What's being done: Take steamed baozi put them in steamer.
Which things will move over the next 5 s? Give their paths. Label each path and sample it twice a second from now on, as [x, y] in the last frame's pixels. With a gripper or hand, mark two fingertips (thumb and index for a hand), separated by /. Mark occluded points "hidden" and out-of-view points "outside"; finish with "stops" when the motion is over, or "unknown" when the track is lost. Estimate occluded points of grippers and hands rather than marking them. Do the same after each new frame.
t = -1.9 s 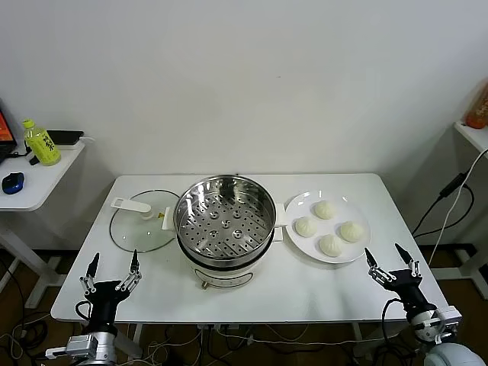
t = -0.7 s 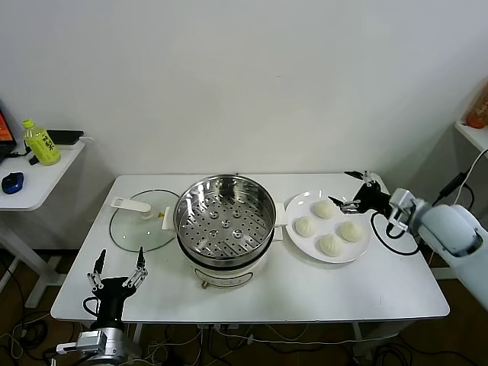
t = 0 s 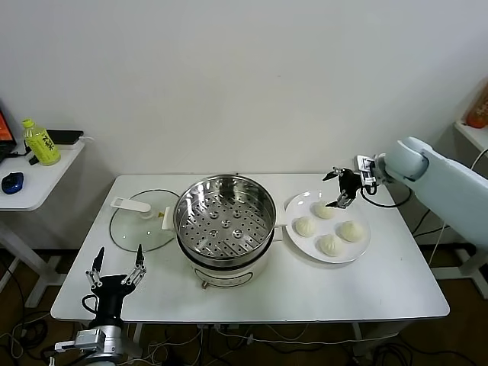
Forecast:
white baozi: [326, 210] [326, 210] [326, 210] [326, 210] [326, 210] [325, 209] [325, 209] [325, 209] [324, 208] [320, 195] [309, 165]
left gripper: [104, 246]/[140, 243] [101, 246]/[138, 243] [99, 246]/[136, 242] [98, 246]/[135, 242] [98, 248]/[135, 244] [98, 250]/[136, 246] [98, 250]/[135, 246] [97, 251]/[134, 247] [96, 251]/[134, 247] [93, 252]/[131, 247] [92, 254]/[130, 250]
right gripper: [326, 206]/[323, 180] [329, 209]/[325, 185] [333, 212]/[327, 190] [333, 216]/[326, 195] [330, 219]/[323, 198] [328, 220]/[322, 199] [327, 219]/[322, 199] [327, 218]/[322, 199] [326, 217]/[323, 198] [323, 203]/[320, 187] [313, 174]/[308, 156]

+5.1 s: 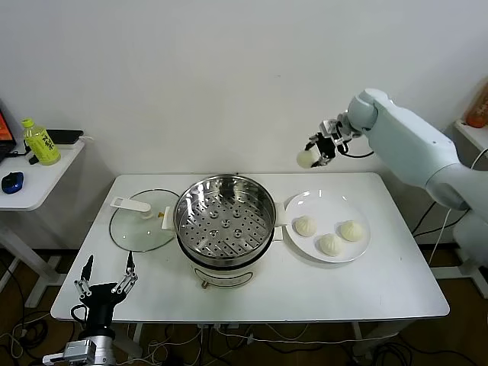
white baozi: [307, 159] [260, 160] [232, 174] [225, 189] [223, 198] stops
left gripper: [92, 255]/[130, 251] [92, 255]/[131, 251] [91, 251]/[130, 247] [90, 249]/[129, 244] [90, 249]/[129, 245] [91, 250]/[130, 245] [91, 250]/[130, 245] [95, 247]/[134, 243] [98, 246]/[137, 242] stops
right gripper: [311, 167]/[305, 149] [268, 166]/[254, 150] [244, 176]/[224, 165] [238, 187]/[214, 182] [236, 196]/[212, 191] [238, 199]/[212, 194] [247, 197]/[212, 190] [264, 185]/[234, 174] [299, 181]/[279, 161] [322, 198]/[310, 174] [324, 220]/[316, 197]

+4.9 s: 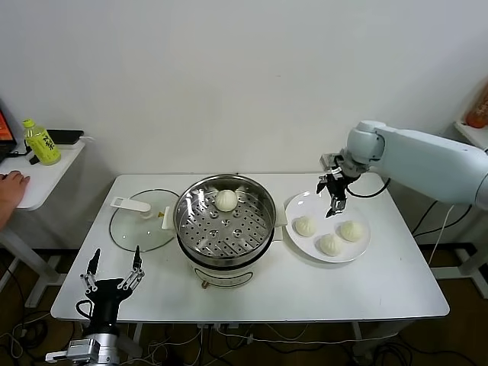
white baozi: [306, 226] [306, 226] [306, 226] [305, 226] [305, 225] [304, 217] [294, 192] [268, 173] [232, 186] [203, 201] [201, 217]
right gripper: [326, 217]/[317, 194] [317, 232]/[309, 209] [312, 235]/[305, 212] [309, 237]/[303, 215] [308, 237]/[303, 215] [306, 229]/[302, 208] [296, 202]/[291, 181] [272, 184]/[266, 162] [237, 197]/[231, 175] [209, 213]/[202, 190] [206, 229]/[199, 205]
human hand: [0, 181]/[2, 175] [0, 181]/[3, 174] [0, 180]/[3, 172] [0, 179]/[5, 170] [0, 178]/[8, 169] [0, 178]/[8, 169] [0, 178]/[7, 170] [0, 178]/[8, 170] [0, 177]/[11, 169] stops

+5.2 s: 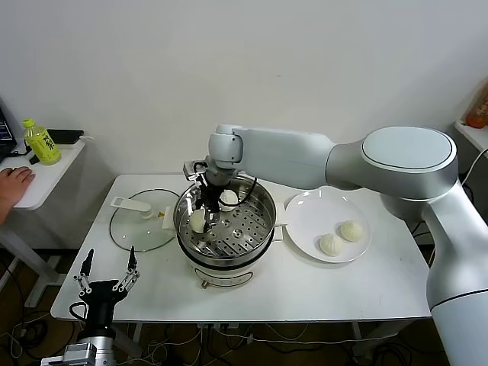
right gripper: [204, 233]/[197, 210] [204, 236]/[195, 211] [216, 225]/[207, 200] [229, 213]/[219, 188] [281, 192]/[265, 168] [330, 199]/[312, 176] [346, 229]/[331, 206] [343, 246]/[330, 223] [337, 253]/[325, 231] stops

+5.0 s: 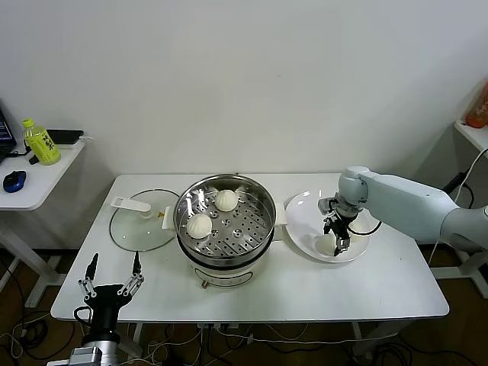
white baozi: [330, 244] [331, 240] [324, 211] [287, 195] [244, 184] [227, 206] [230, 233] [231, 240] [231, 243] stops
right gripper: [335, 255]/[325, 233] [335, 251]/[326, 230] [330, 222]/[317, 202] [297, 203]/[278, 188] [258, 187]/[231, 179] [242, 205]/[213, 201] [245, 228]/[215, 227] [247, 233]/[215, 233] [250, 234]/[213, 233] [252, 234]/[212, 233] [271, 204]/[237, 196]

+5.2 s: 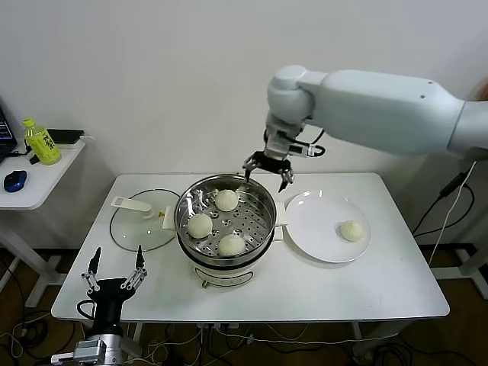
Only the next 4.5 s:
white baozi: [352, 231] [352, 231] [352, 231] [352, 231] [352, 231] [352, 231] [351, 231] [351, 230] [335, 203] [309, 176]
left gripper: [100, 247]/[140, 244] [104, 245]/[144, 242] [105, 244]/[145, 242] [104, 244]/[144, 243] [103, 246]/[143, 245] [104, 247]/[144, 246] [104, 248]/[143, 246] [104, 248]/[143, 246] [108, 246]/[147, 245] [112, 244]/[151, 244]
right gripper: [279, 191]/[247, 181] [318, 185]/[299, 165] [346, 199]/[336, 175] [357, 223]/[348, 199] [358, 238]/[349, 216] [357, 240]/[348, 218] [355, 242]/[347, 220] [354, 240]/[347, 219] [338, 214]/[332, 193] [312, 188]/[305, 166]

